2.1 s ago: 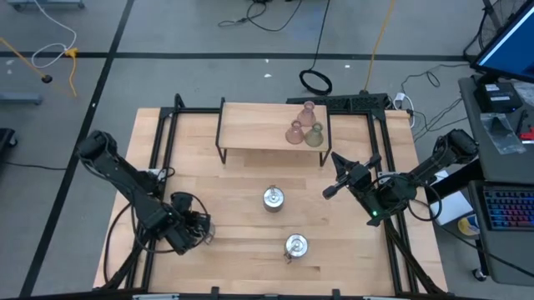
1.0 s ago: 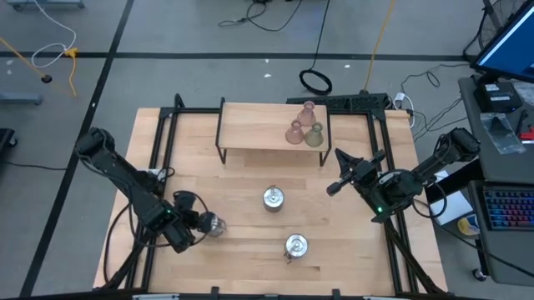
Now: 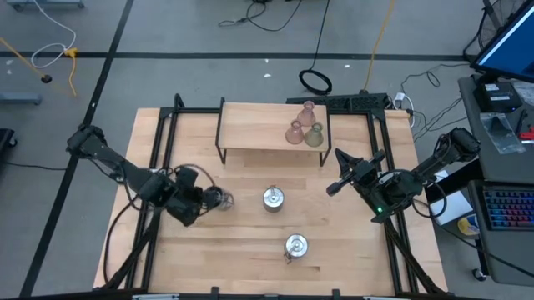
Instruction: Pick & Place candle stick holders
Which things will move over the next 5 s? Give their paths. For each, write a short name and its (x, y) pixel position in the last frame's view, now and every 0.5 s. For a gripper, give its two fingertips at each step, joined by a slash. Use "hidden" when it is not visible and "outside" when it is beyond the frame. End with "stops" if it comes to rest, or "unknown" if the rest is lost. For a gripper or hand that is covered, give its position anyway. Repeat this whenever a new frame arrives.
glass jar candle holder with metal clasp: (220, 199) (231, 164) (238, 125) (240, 106) (237, 108) stops
robot's left gripper: (206, 194)/(206, 194) (217, 155)/(217, 155) (225, 115)/(225, 115) (231, 95)/(231, 95) (226, 94)/(226, 94) (224, 97)/(224, 97) (224, 97)/(225, 97) (225, 98)/(226, 98) (227, 97)/(228, 98) (222, 94)/(224, 94) (245, 148)/(245, 150)

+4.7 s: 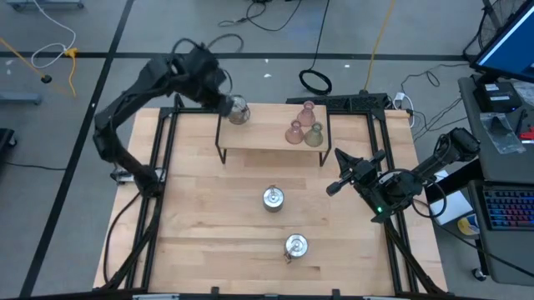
glass jar candle holder with metal clasp: (273, 199) (273, 199) (273, 199) (273, 199) (273, 199) (273, 199) (273, 199) (271, 181) (268, 159) (265, 137) (263, 116)
robot's left gripper: (230, 107)/(231, 108) (253, 167)/(253, 168) (262, 180)/(265, 189) (262, 175)/(266, 185) (262, 178)/(266, 189) (263, 180)/(267, 191) (267, 186)/(268, 187) (265, 184)/(266, 184) (259, 171)/(259, 171) (254, 124)/(254, 124) (253, 103)/(253, 103)

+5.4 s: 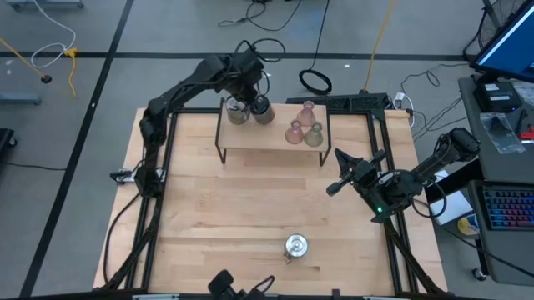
robot's left gripper: (253, 99)/(253, 99) (252, 98)/(252, 98) (252, 99)/(252, 99) (253, 98)/(253, 98) (255, 95)/(256, 96) (254, 91)/(255, 92) (263, 143)/(263, 145) (268, 194)/(269, 195) (266, 212)/(267, 214) (253, 214)/(254, 215) (240, 204)/(240, 204)
robot's right gripper: (335, 150)/(335, 150) (335, 150)/(335, 150) (335, 150)/(335, 150) (335, 150)/(335, 150) (335, 150)/(335, 150) (335, 150)/(335, 150) (335, 150)/(335, 150) (336, 157)/(336, 157) (337, 168)/(337, 168) (339, 175)/(339, 175) (339, 174)/(339, 174)

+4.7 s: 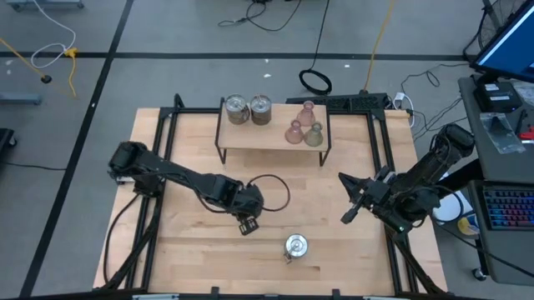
robot's left gripper: (250, 212)/(251, 212) (237, 199)/(237, 199) (230, 188)/(230, 188) (230, 187)/(231, 187) (233, 187)/(233, 188) (233, 187)/(234, 188) (233, 187)/(234, 188) (233, 185)/(234, 186) (233, 179)/(234, 180) stops
robot's right gripper: (339, 174)/(339, 174) (338, 176)/(338, 176) (330, 188)/(330, 188) (326, 166)/(326, 166) (329, 136)/(329, 136) (334, 115)/(334, 115) (302, 158)/(302, 158) (316, 207)/(316, 207) (314, 226)/(319, 219) (304, 231)/(313, 224) (303, 239)/(312, 233)

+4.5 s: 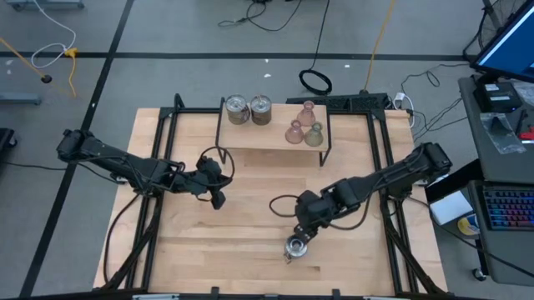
glass jar candle holder with metal clasp: (296, 247) (294, 249) (292, 252) (290, 255) (289, 254) (292, 236) (289, 223) (284, 213) (279, 202) (268, 200) (257, 197)
robot's left gripper: (233, 179)/(234, 181) (233, 180)/(233, 181) (233, 182)/(233, 183) (233, 184)/(233, 185) (233, 184)/(233, 186) (233, 184)/(234, 185) (233, 184)/(234, 185) (240, 185)/(240, 186) (245, 191)/(245, 192) (242, 186)/(242, 188) (237, 191)/(237, 193)
robot's right gripper: (304, 231)/(313, 224) (303, 239)/(312, 233) (303, 245)/(311, 240) (301, 246)/(304, 245) (303, 241)/(303, 241) (305, 221)/(305, 221) (302, 215)/(302, 215) (297, 205)/(297, 204) (288, 191)/(288, 191) (277, 186)/(277, 186) (264, 182)/(264, 182)

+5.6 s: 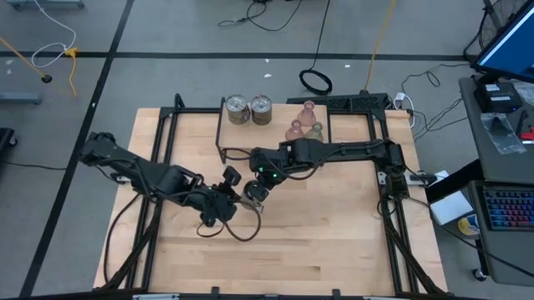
glass jar candle holder with metal clasp: (254, 197) (254, 197) (255, 201) (259, 204) (263, 207) (264, 212) (264, 217) (264, 221) (265, 222) (267, 219) (269, 216)
robot's left gripper: (242, 197)/(241, 198) (242, 197)/(239, 202) (246, 200)/(241, 204) (251, 206)/(246, 209) (251, 212)/(246, 215) (256, 213)/(251, 215) (256, 219)/(250, 222) (256, 215)/(251, 217) (255, 220)/(250, 222) (257, 214)/(252, 216) (260, 205)/(256, 206)
robot's right gripper: (260, 182)/(260, 182) (260, 181)/(260, 181) (261, 185)/(261, 185) (261, 189)/(261, 189) (261, 192)/(261, 192) (265, 196)/(265, 196) (264, 203)/(264, 203) (262, 203)/(262, 203) (265, 210)/(265, 210) (266, 208)/(266, 208) (270, 208)/(270, 208)

